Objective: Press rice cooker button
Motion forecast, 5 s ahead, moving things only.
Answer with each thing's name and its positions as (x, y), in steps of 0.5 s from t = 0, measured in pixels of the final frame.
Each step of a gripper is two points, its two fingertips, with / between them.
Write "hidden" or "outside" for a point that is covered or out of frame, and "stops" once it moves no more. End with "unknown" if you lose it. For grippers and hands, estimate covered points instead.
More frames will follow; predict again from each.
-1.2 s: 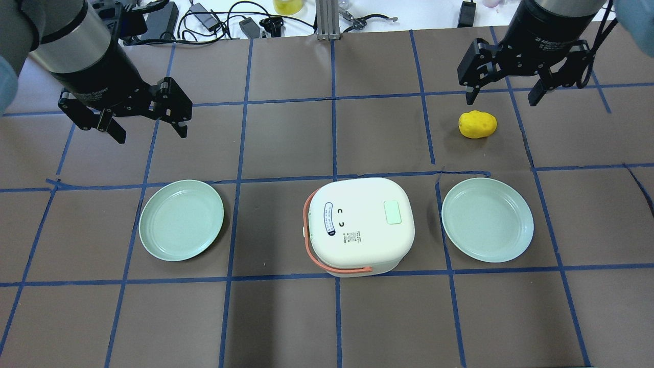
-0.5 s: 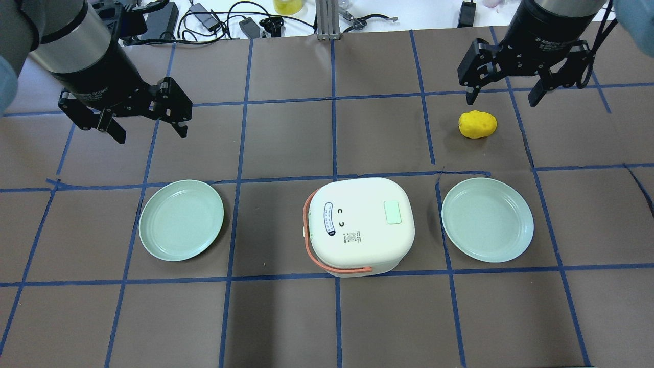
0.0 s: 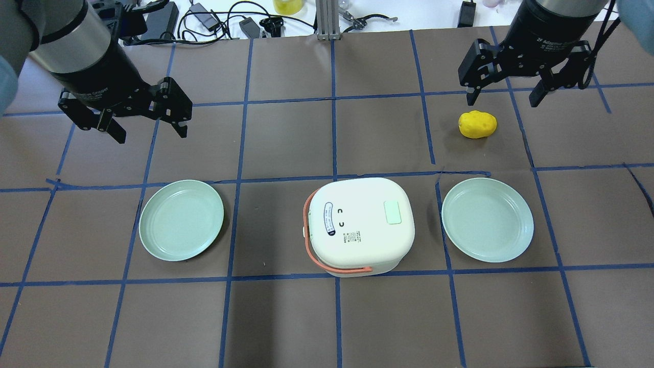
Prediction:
robot's right gripper: (472, 100)/(530, 102) (472, 100)/(530, 101) (462, 99)/(516, 102) (443, 115)/(480, 118) (426, 158)/(427, 158) (413, 191)/(413, 191) (406, 204)/(406, 204) (395, 208)/(395, 208) (394, 212)/(394, 212) (394, 212)/(394, 212) (394, 200)/(394, 200)

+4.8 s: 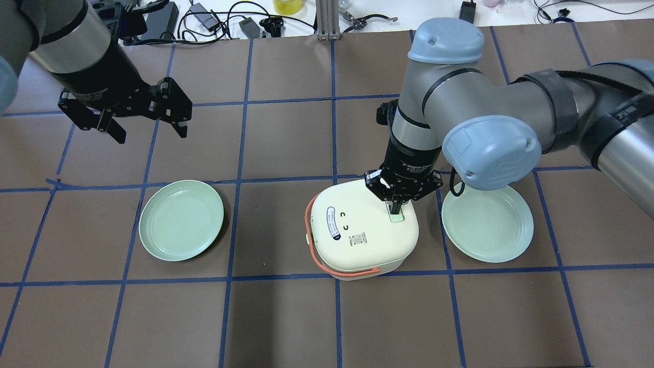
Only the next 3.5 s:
robot's right gripper: (394, 209)/(394, 209) (391, 181)/(392, 181) (375, 134)/(421, 136) (399, 94)/(458, 100) (457, 76)/(515, 78) (487, 76)/(546, 77) (488, 81)/(547, 80) (479, 84)/(538, 82)

